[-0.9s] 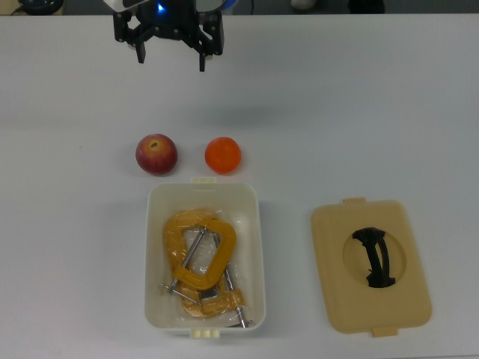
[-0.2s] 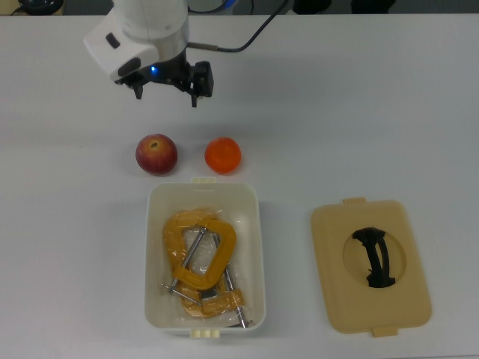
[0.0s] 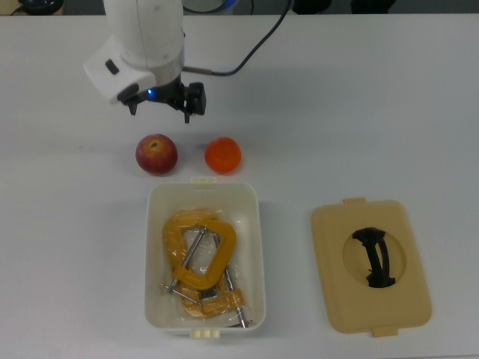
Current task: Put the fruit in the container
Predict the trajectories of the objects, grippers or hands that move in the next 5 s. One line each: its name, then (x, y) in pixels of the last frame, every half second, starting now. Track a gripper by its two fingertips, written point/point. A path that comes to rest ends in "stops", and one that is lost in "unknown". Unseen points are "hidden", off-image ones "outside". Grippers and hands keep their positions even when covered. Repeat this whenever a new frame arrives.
red apple: (156, 155) (156, 155) (156, 155) (143, 150) (140, 151) (182, 210) (193, 265) (203, 291) (206, 295) stops
gripper: (137, 111)/(186, 118) (132, 139)/(177, 145) (133, 143)/(177, 149) (130, 152)/(170, 158) (104, 134)/(154, 145) (169, 218)/(221, 225) (162, 207)/(215, 218) (171, 136)/(222, 137) (210, 139)/(253, 133) (202, 148)/(244, 144) (205, 159)/(239, 157)

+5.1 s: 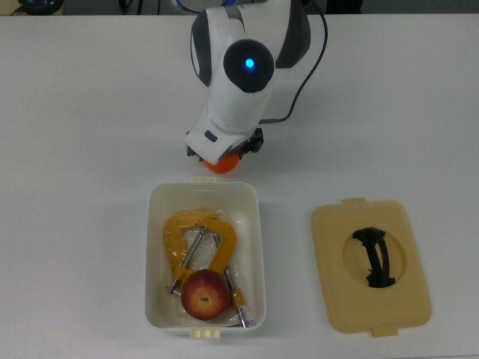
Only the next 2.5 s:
orange fruit: (221, 155) (202, 155) (214, 215) (201, 255) stops
gripper: (203, 158)/(238, 157) (178, 158)/(223, 161) (191, 214)/(238, 220) (172, 177)/(224, 188) (169, 83)/(220, 96) (162, 41)/(216, 51)

